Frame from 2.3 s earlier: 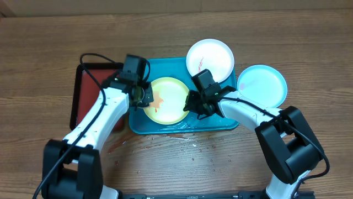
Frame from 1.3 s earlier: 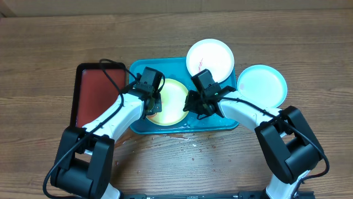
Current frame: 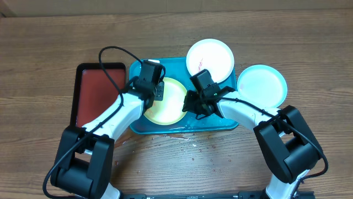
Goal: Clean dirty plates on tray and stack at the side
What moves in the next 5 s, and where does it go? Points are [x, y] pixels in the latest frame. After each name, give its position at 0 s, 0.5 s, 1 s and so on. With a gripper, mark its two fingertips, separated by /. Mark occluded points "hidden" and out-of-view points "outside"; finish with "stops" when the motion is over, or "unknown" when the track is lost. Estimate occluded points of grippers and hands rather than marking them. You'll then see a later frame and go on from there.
yellow plate: [165, 101] [164, 103] [179, 102] [195, 86] [201, 76] [200, 73] [199, 76] [209, 83] [262, 73] [262, 86] [262, 86]
green and pink sponge: [155, 96] [149, 78] stops
robot's left gripper: [150, 84]/[150, 84] [149, 66]/[150, 66] [147, 72]/[147, 72] [147, 72]/[148, 72] [148, 73]/[148, 73] stops
robot's right gripper: [187, 106]/[187, 106] [188, 107]/[188, 107] [206, 103]/[206, 103] [223, 91]/[223, 91] [225, 81]/[225, 81] [221, 80]/[221, 80] [228, 85]/[228, 85] [231, 86]/[231, 86] [284, 92]/[284, 92] [279, 94]/[287, 100] [242, 68]/[249, 74]

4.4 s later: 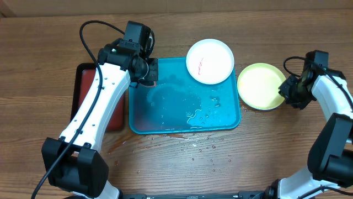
white plate: [210, 61] [210, 61] [211, 62] [203, 70] [192, 80] [182, 90] [180, 90] [170, 97] stops
green and pink sponge: [148, 77] [148, 77] [148, 77] [148, 77] [148, 77] [148, 77] [158, 84] [170, 91] [169, 97] [166, 96] [162, 83]
robot's left gripper: [150, 74]/[150, 74] [150, 74]/[150, 74] [150, 74]/[150, 74] [150, 74]/[150, 74] [150, 74]/[150, 74] [150, 74]/[150, 74] [154, 78]/[154, 78] [171, 89]/[171, 89] [170, 95]/[170, 95] [163, 92]/[163, 92] [154, 82]/[154, 82]
robot's right gripper: [281, 95]/[287, 100] [254, 70]/[261, 76] [225, 78]/[230, 82] [214, 90]/[217, 92] [190, 108]/[199, 110] [205, 89]/[211, 90] [203, 94]/[203, 94] [194, 99]/[194, 99] stops

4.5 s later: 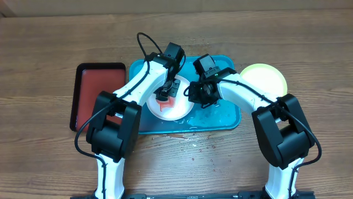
white plate: [170, 98] [170, 97] [170, 96] [171, 91] [171, 90] [171, 90] [171, 90] [171, 90] [180, 92] [196, 75] [202, 64]
green and pink sponge: [166, 96] [162, 83] [159, 71] [162, 82] [166, 89] [168, 94] hidden [158, 62] [139, 69] stops
robot's left gripper: [163, 92]/[163, 92] [154, 82]/[154, 82] [158, 69]/[158, 69] [163, 84]/[163, 84] [170, 93]/[170, 93] [162, 91]/[162, 91] [151, 79]/[151, 79] [153, 59]/[153, 59] [138, 67]/[138, 67] [141, 66]/[141, 66] [141, 66]/[141, 66]
robot's right gripper: [194, 100]/[194, 100] [194, 100]/[194, 100] [194, 100]/[194, 100] [194, 100]/[194, 100] [194, 100]/[194, 100] [194, 100]/[194, 100] [194, 100]/[194, 100] [194, 100]/[194, 100] [207, 100]/[207, 100] [225, 80]/[225, 80] [226, 73]/[226, 73]

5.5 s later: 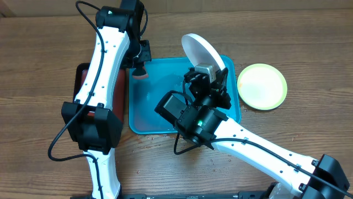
white plate: [204, 60] [201, 61] [189, 90] [236, 72] [266, 80] [263, 86] stops
green and pink sponge: [140, 67] [140, 67] [140, 67] [140, 67] [140, 68] [130, 72] [96, 75] [95, 90] [96, 98] stops
robot's left gripper: [141, 66]/[141, 66] [141, 66]/[141, 65] [141, 66]/[141, 66] [141, 66]/[141, 66] [141, 66]/[141, 66] [137, 71]/[138, 71] [91, 72]/[91, 72] [88, 87]/[89, 87] [89, 96]/[96, 95] [81, 83]/[108, 80] [65, 33]/[102, 32]
robot's right gripper: [228, 72]/[228, 72] [226, 73]/[226, 73] [216, 90]/[216, 90] [261, 85]/[261, 85] [282, 102]/[282, 102] [273, 98]/[284, 108] [247, 73]/[268, 83] [229, 76]/[254, 83] [229, 77]/[254, 84] [229, 77]/[254, 84] [245, 58]/[276, 64]

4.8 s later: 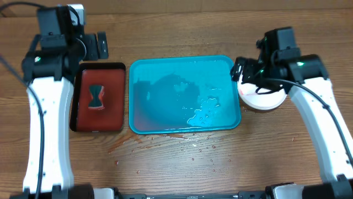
robot's left gripper: [70, 39]/[104, 38] [68, 35]/[103, 35] [68, 36]/[103, 35] [68, 36]/[103, 35] [68, 36]/[103, 35] [68, 36]/[103, 35] [68, 36]/[103, 35] [68, 36]/[104, 36] [47, 56]/[96, 57] [75, 95]/[113, 96] [88, 111]/[121, 112]
robot's right gripper: [232, 73]/[259, 79] [278, 65]/[315, 67] [283, 78]/[320, 80] [283, 73]/[319, 74] [255, 104]/[285, 97] [246, 114]/[274, 107] [242, 117]/[268, 110] stops

